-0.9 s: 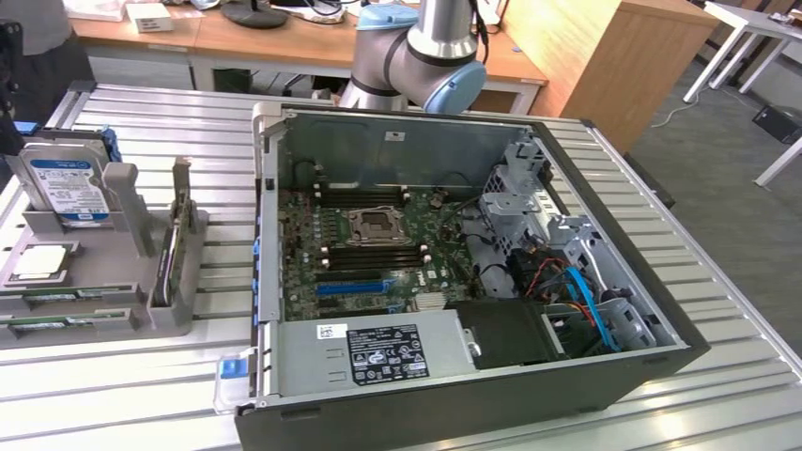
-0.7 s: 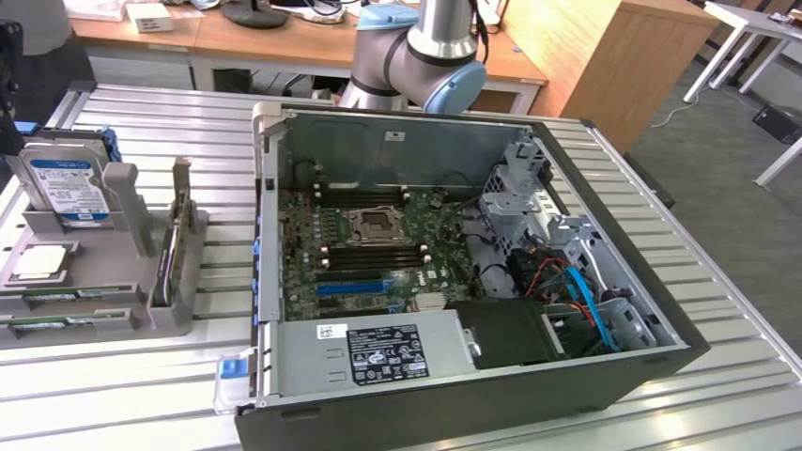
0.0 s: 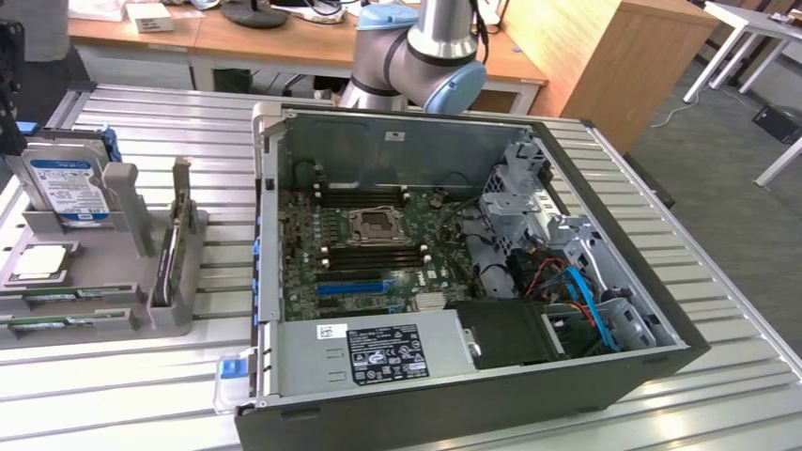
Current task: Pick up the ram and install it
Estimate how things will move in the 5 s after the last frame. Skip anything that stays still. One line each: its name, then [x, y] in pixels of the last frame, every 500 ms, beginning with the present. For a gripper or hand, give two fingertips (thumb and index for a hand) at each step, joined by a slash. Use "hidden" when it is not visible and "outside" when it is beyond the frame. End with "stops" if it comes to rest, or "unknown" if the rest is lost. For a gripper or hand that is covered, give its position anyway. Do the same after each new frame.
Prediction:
human hand: outside outside [127, 85]/[147, 86] [71, 105]/[69, 111] [41, 123]/[30, 127] outside outside outside outside outside outside

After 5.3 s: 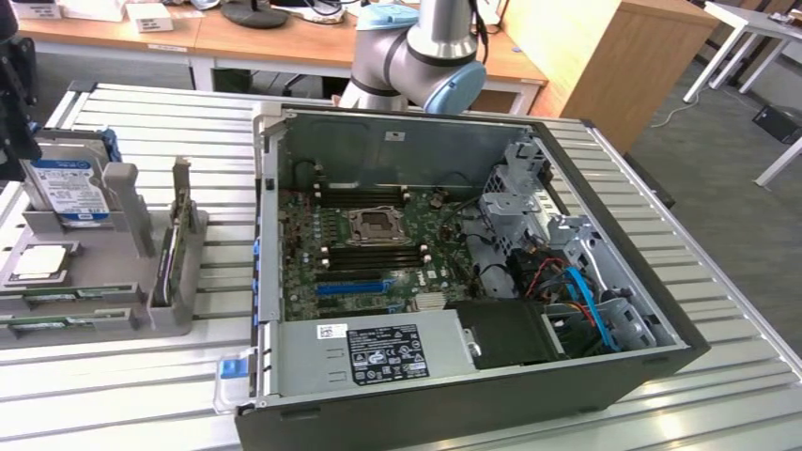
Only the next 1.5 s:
black robot gripper: [13, 179]/[30, 158] [16, 186]/[33, 165] [20, 193]/[37, 172] [24, 200]/[40, 179]

